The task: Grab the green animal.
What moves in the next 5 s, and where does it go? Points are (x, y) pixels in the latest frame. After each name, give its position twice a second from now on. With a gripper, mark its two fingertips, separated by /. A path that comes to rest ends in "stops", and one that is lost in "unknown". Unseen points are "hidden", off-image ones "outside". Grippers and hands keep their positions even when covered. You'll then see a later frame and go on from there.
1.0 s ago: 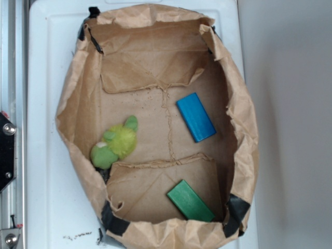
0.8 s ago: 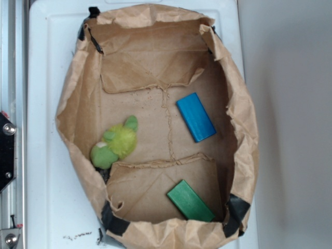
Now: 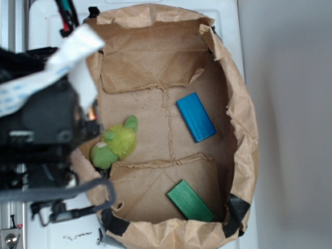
black robot gripper: (58, 182)/(56, 127) (126, 165)/(118, 113) (153, 157)/(143, 105) (133, 161)/(121, 109) (113, 165)/(99, 113) (98, 168)/(82, 117) (98, 168)/(82, 117) (142, 162)/(122, 113) (162, 162)/(139, 113) (152, 163)/(130, 114) (144, 164)/(123, 116)

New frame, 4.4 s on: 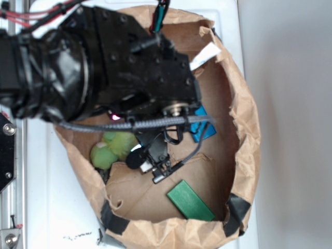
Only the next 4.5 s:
green plush animal: (114, 144) (114, 144) (114, 144) (114, 144) (114, 143) (113, 143) (106, 139) (95, 138) (103, 138) (111, 139)
black robot gripper: (153, 162)/(132, 114) (146, 163)/(125, 115) (139, 165)/(117, 117) (132, 164)/(112, 119) (130, 160)/(113, 123) (128, 154)/(114, 128) (117, 147)/(109, 128) (106, 147)/(101, 127) (114, 148)/(109, 128) (121, 150)/(117, 128)

